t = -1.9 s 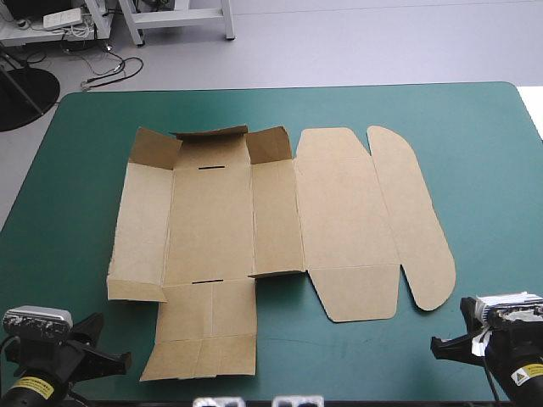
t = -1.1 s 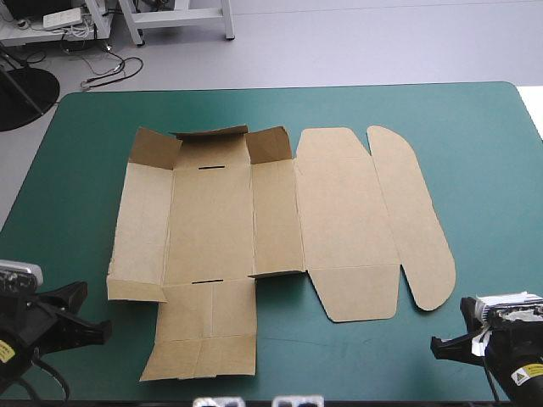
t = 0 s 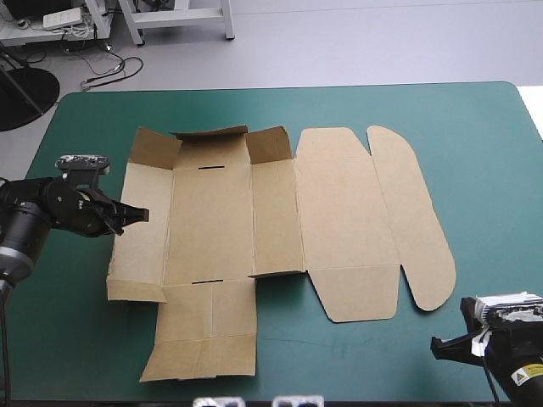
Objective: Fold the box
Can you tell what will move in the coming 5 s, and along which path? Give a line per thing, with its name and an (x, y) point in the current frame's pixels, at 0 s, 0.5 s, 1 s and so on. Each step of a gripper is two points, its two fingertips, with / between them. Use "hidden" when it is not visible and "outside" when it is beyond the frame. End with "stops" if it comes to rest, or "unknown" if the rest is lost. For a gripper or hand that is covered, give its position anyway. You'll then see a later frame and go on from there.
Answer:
brown cardboard box: (268, 238) (268, 238) (268, 238) (268, 238) (268, 233) (267, 227) (266, 222) (282, 236) (302, 256) (326, 274) (325, 272)
left gripper: (118, 215)/(120, 220) (95, 219)/(92, 241) (112, 230)/(107, 249) (130, 242)/(123, 256) (141, 231)/(134, 241) (150, 214)/(145, 221) (159, 197)/(155, 202) (206, 179)/(203, 180) (261, 161)/(259, 158) (299, 174)/(299, 169) (306, 177)/(306, 173)
right gripper: (463, 304)/(470, 301) (463, 304)/(470, 301) (464, 304)/(470, 301) (464, 304)/(471, 301) (464, 304)/(471, 301) (464, 304)/(471, 301) (464, 304)/(471, 301) (464, 304)/(471, 301) (464, 304)/(471, 301) (466, 302)/(472, 300) (473, 297)/(480, 295)

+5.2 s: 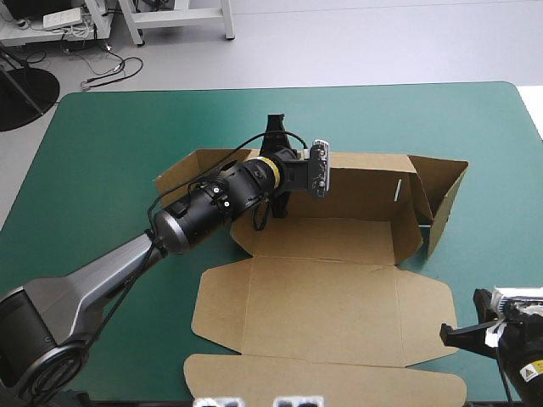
left gripper: (309, 178)/(309, 174) (303, 176)/(303, 171) (302, 176)/(302, 171) (302, 177)/(302, 172) (302, 177)/(302, 172) (300, 178)/(300, 173) (301, 177)/(301, 172) (301, 175)/(301, 169) (302, 175)/(302, 168) (300, 175)/(300, 164) (298, 175)/(299, 160)
right gripper: (476, 295)/(483, 293) (489, 214)/(496, 211) (478, 150)/(484, 148) (455, 151)/(459, 148) (432, 183)/(436, 178) (414, 224)/(417, 218) (401, 251)/(403, 229) (401, 264)/(398, 237) (396, 245)/(394, 224) (396, 242)/(396, 220) (396, 238)/(399, 216)

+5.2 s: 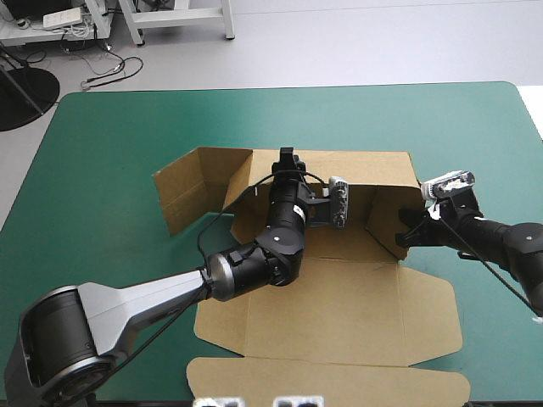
brown cardboard box: (315, 274) (310, 280) (308, 283) (311, 278) (312, 279) (314, 281) (313, 282) (311, 283) (310, 283) (310, 283) (313, 258)
left gripper: (298, 176)/(299, 159) (303, 179)/(306, 155) (293, 166)/(298, 139) (185, 103)/(197, 103) (133, 124)/(142, 130) (97, 166)/(101, 172) (109, 174)/(112, 179) (129, 175)/(133, 180) (133, 179)/(137, 183) (133, 176)/(136, 181) (105, 163)/(104, 172)
right gripper: (396, 237)/(400, 215) (394, 240)/(396, 217) (393, 240)/(395, 218) (398, 229)/(401, 211) (388, 217)/(396, 207) (375, 206)/(388, 204) (387, 193)/(400, 194) (403, 180)/(415, 182) (387, 189)/(401, 188) (371, 207)/(389, 203) (382, 174)/(394, 173)

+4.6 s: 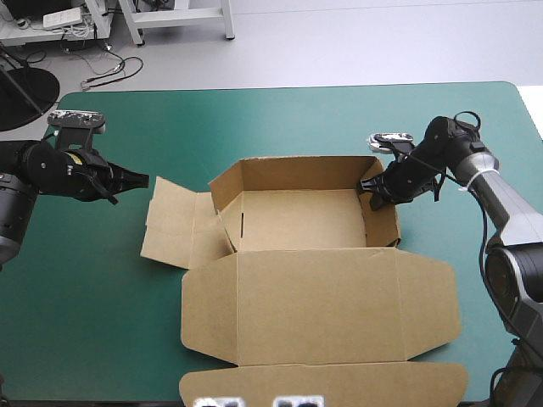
brown cardboard box: (311, 284) (313, 253) (315, 213) (293, 174) (288, 172) (292, 177) (290, 180) (286, 187) (281, 196) (274, 205) (273, 217)
left gripper: (132, 176)/(136, 180) (100, 161)/(99, 170) (69, 143)/(69, 158) (109, 116)/(109, 122) (147, 110)/(148, 114) (169, 103)/(170, 107) (180, 102)/(181, 106) (188, 120)/(189, 125) (192, 137)/(192, 142) (191, 145)/(191, 151) (190, 155)/(189, 160)
right gripper: (372, 207)/(389, 203) (383, 169)/(395, 167) (398, 124)/(405, 124) (397, 85)/(404, 86) (393, 86)/(400, 87) (380, 86)/(387, 87) (366, 84)/(373, 85) (353, 88)/(360, 89) (345, 97)/(351, 98) (339, 106)/(346, 106) (337, 117)/(344, 117)

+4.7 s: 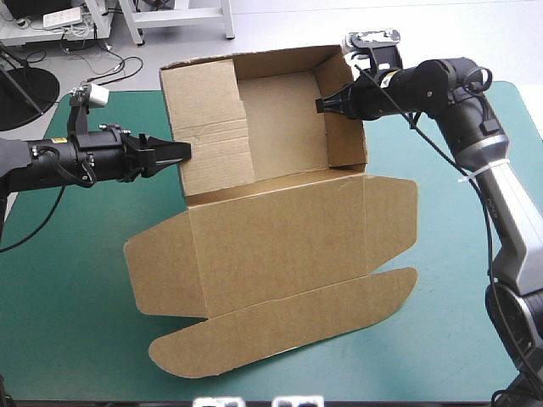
brown cardboard box: (271, 208) (274, 223) (276, 238) (274, 276) (274, 287) (275, 287) (275, 288) (277, 288) (277, 288) (276, 288) (272, 285)
left gripper: (190, 148)/(190, 154) (189, 158)/(189, 164) (189, 168)/(188, 174) (203, 201)/(195, 203) (218, 211)/(203, 212) (224, 218)/(208, 218) (232, 220)/(219, 217) (230, 199)/(219, 197) (212, 143)/(201, 146) (149, 106)/(138, 105) (148, 161)/(136, 158)
right gripper: (337, 109)/(344, 109) (337, 123)/(344, 123) (338, 137)/(345, 137) (344, 191)/(352, 190) (347, 214)/(356, 213) (334, 222)/(351, 220) (331, 216)/(351, 213) (334, 188)/(353, 185) (338, 162)/(361, 160) (354, 177)/(378, 178) (348, 217)/(363, 215)

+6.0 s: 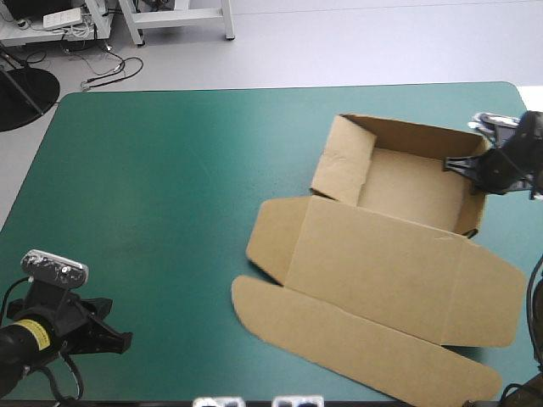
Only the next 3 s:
brown cardboard box: (388, 260) (460, 250) (470, 254) (474, 254) stops
left gripper: (110, 304)/(100, 303) (97, 326)/(87, 324) (94, 324)/(84, 322) (95, 316)/(85, 314) (100, 310)/(91, 307) (121, 314)/(113, 310) (133, 326)/(126, 322)
right gripper: (473, 193)/(481, 192) (541, 203)/(541, 203) (541, 214)/(541, 214) (541, 191)/(541, 192) (532, 174)/(537, 176) (492, 182)/(512, 181) (481, 196)/(501, 193)

